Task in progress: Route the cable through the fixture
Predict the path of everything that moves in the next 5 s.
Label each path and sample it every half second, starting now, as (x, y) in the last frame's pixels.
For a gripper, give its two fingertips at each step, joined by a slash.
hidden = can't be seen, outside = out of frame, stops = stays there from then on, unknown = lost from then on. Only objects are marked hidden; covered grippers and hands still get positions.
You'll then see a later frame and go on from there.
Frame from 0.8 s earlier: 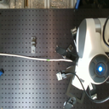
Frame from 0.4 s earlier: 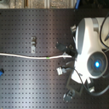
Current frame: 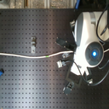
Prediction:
white cable: (54, 54) (54, 51) (54, 48) (55, 45) (55, 43) (56, 42) (56, 43) (56, 43) (56, 41) (56, 39) (57, 38)
robot's right gripper: (77, 54)/(77, 53) (74, 50)/(74, 49) (70, 49)/(71, 48) (68, 46)/(68, 45) (66, 44)/(67, 43) (64, 42)/(64, 41) (66, 43)/(67, 42) (68, 42)/(69, 42) (68, 41)/(69, 41) (65, 40)/(66, 40) (66, 40)/(67, 39)

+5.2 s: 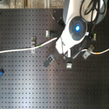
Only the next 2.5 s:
white cable: (57, 38) (56, 35) (55, 34) stops
robot's right gripper: (68, 39)/(69, 38) (67, 37)/(67, 36) (62, 36)/(63, 35) stops

